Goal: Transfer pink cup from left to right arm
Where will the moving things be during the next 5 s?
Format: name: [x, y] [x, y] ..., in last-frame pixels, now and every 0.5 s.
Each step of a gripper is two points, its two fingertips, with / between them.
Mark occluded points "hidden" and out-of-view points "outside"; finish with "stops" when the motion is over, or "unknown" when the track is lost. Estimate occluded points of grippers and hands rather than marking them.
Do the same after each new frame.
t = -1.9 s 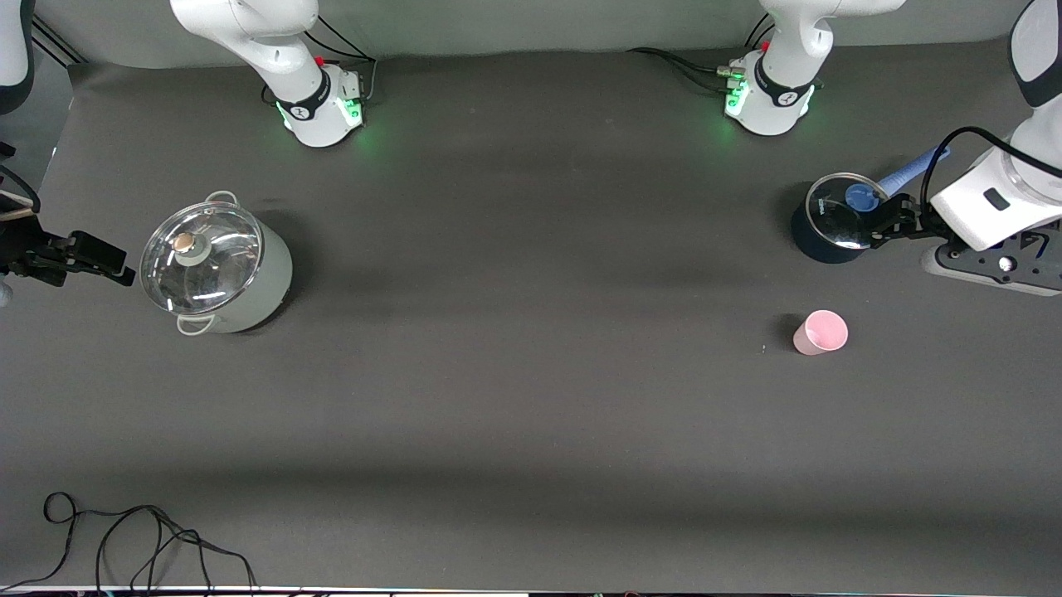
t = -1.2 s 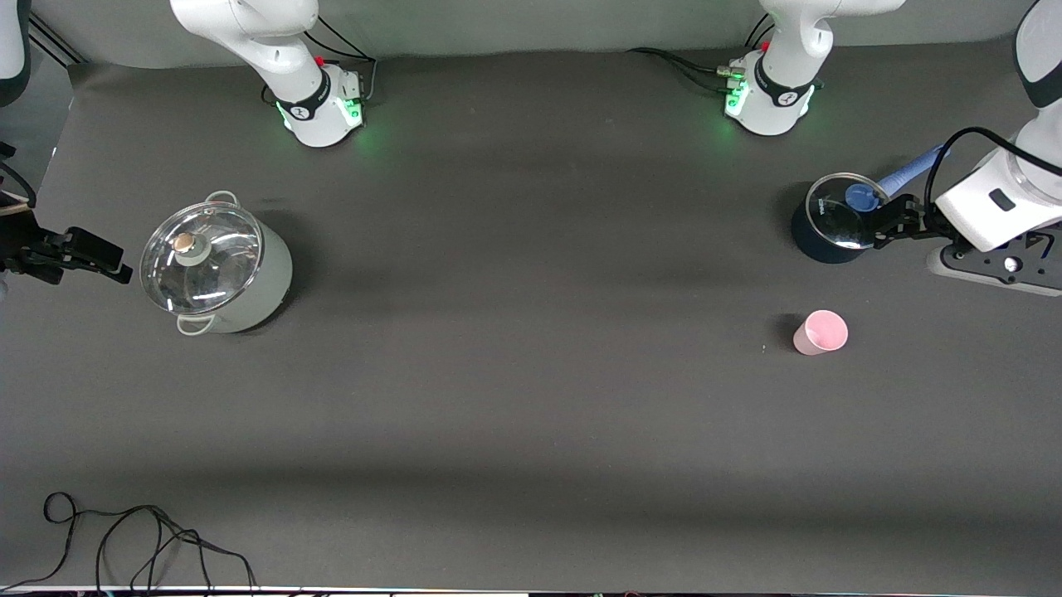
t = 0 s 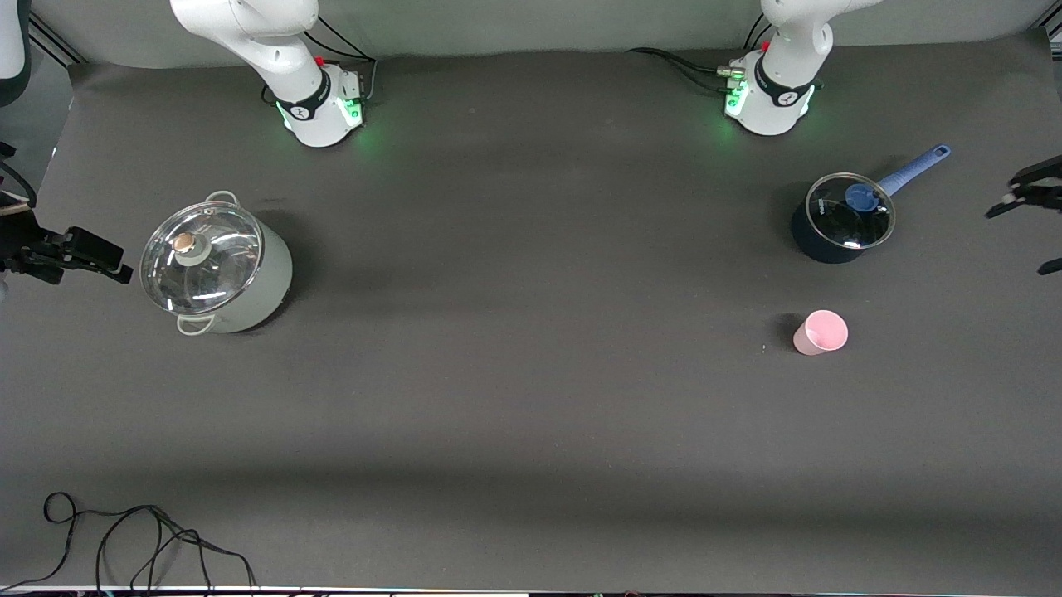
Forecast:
pink cup: [820, 332] [820, 332] [820, 332] [820, 332] [820, 332] [820, 332] [820, 332] [820, 332] [820, 332] [816, 341] [793, 351]
robot's left gripper: [989, 217]/[1038, 269] [1036, 218]/[1060, 276] [986, 266]/[996, 316] [927, 289]/[938, 335] [892, 307]/[904, 350] [863, 318]/[873, 361] [838, 316]/[845, 359] [826, 316]/[832, 358] [819, 317]/[823, 359] [800, 327]/[803, 365] [783, 337]/[786, 368]
robot's right gripper: [63, 278]/[127, 277] [60, 276]/[124, 276] [52, 272]/[118, 271] [54, 269]/[120, 269] [55, 271]/[120, 271] [49, 273]/[114, 273] [40, 270]/[105, 271] [34, 271]/[100, 271] [47, 273]/[114, 270] stops

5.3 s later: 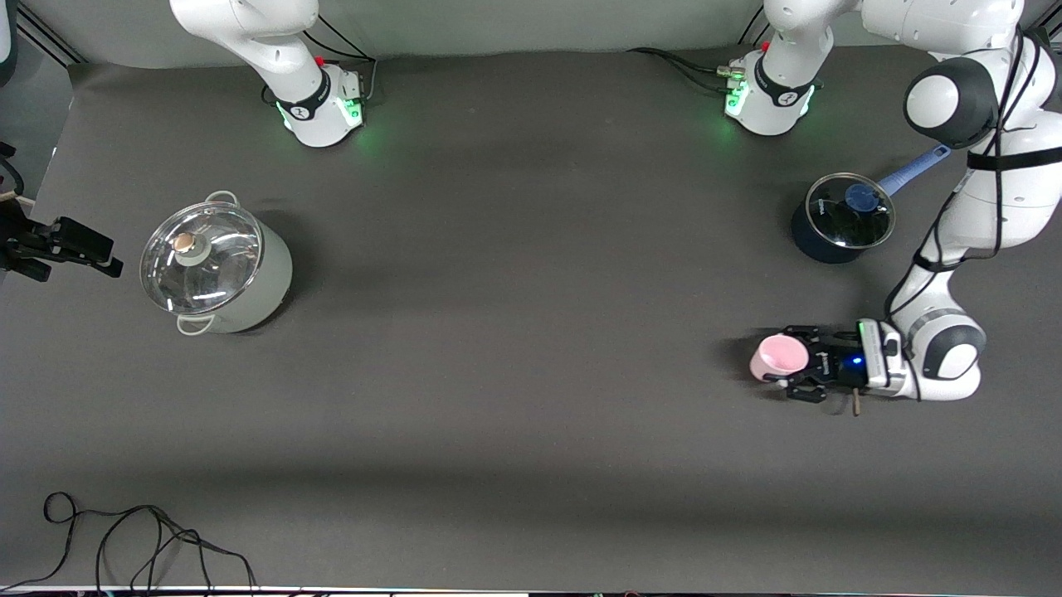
pink cup: [778, 357] [704, 399] [646, 423] [586, 419] [511, 381] [445, 329] [425, 306] [411, 287] stops
robot's left gripper: [760, 344]/[762, 377] [682, 389]/[688, 424] [623, 413]/[634, 453] [563, 416]/[580, 458] [486, 370]/[507, 411] [419, 320]/[443, 362] [392, 288]/[417, 331] [386, 279]/[411, 321] stops
robot's right gripper: [50, 275]/[117, 271] [51, 274]/[117, 273] [64, 244]/[111, 273] [85, 238]/[133, 266] [94, 224]/[146, 250] [160, 205]/[212, 230] [247, 173]/[299, 206] [293, 172]/[346, 209] [317, 213]/[368, 250] [342, 248]/[392, 286] [352, 249]/[402, 285]

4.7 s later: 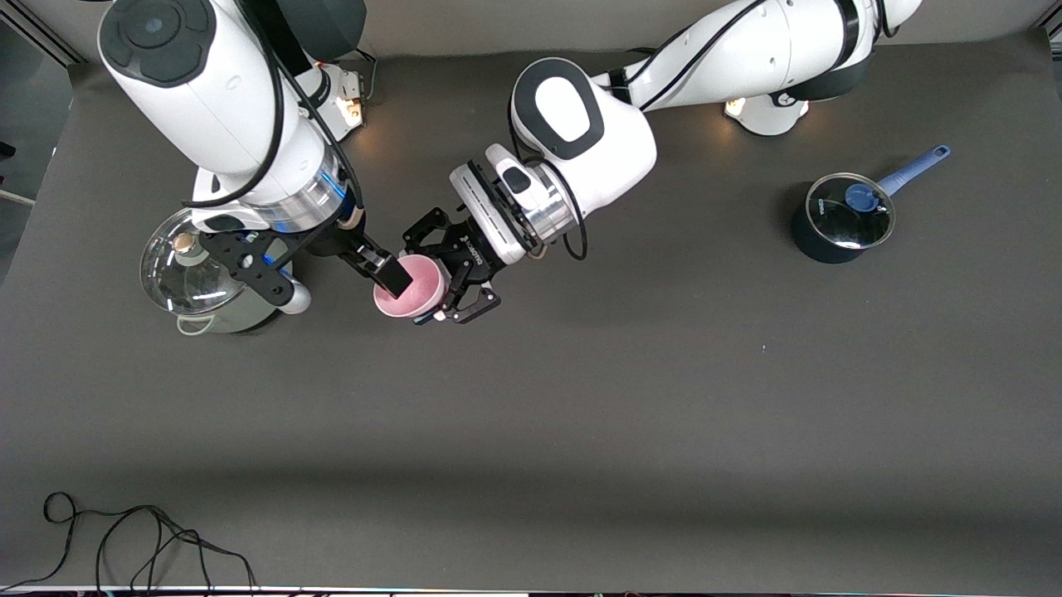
pink cup: [410, 285] [408, 285] [403, 282] [400, 279] [406, 279] [358, 314] [218, 359] [87, 374] [115, 398] [173, 414] [201, 425]
robot's left gripper: [386, 281]/[411, 323] [385, 281]/[410, 323] [380, 275]/[405, 317] [377, 274]/[401, 316] [381, 269]/[414, 327] [421, 299]/[456, 356] [506, 301]/[520, 360] [685, 272]/[679, 332] [843, 213]/[849, 283] [926, 220]/[958, 289] [925, 234]/[953, 301]
robot's right gripper: [349, 254]/[399, 291] [352, 248]/[402, 283] [374, 262]/[389, 273] [381, 267]/[384, 269] [384, 266]/[386, 267] [339, 300]/[341, 302] [199, 349]/[201, 351] [36, 363]/[38, 364] [87, 400]/[89, 401] [150, 412]/[152, 412] [182, 430]/[184, 430]

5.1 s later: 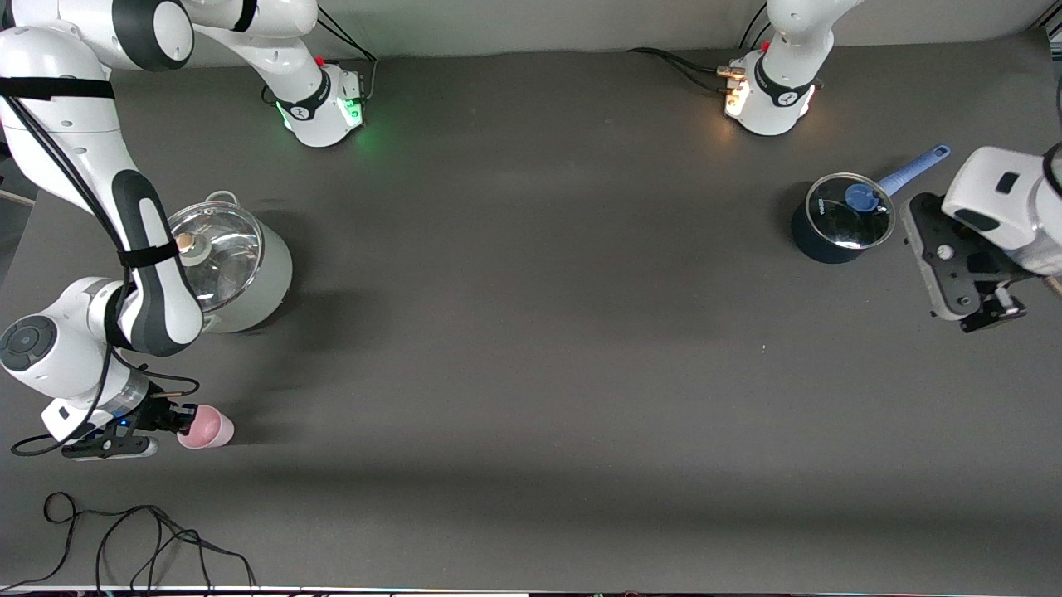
robot's left gripper: [913, 243]/[938, 310] [902, 245]/[924, 311] [891, 244]/[911, 310] [879, 250]/[900, 315] [896, 241]/[925, 305] [876, 226]/[925, 281] [833, 226]/[900, 255] [892, 220]/[967, 234] [893, 227]/[967, 232] [917, 232]/[991, 237] [904, 231]/[978, 234]
robot's right gripper: [182, 430]/[184, 430] [168, 429]/[192, 426] [121, 412]/[172, 405] [32, 350]/[89, 340] [22, 310]/[82, 305] [87, 297]/[142, 296] [83, 280]/[139, 282] [76, 268]/[136, 269] stops

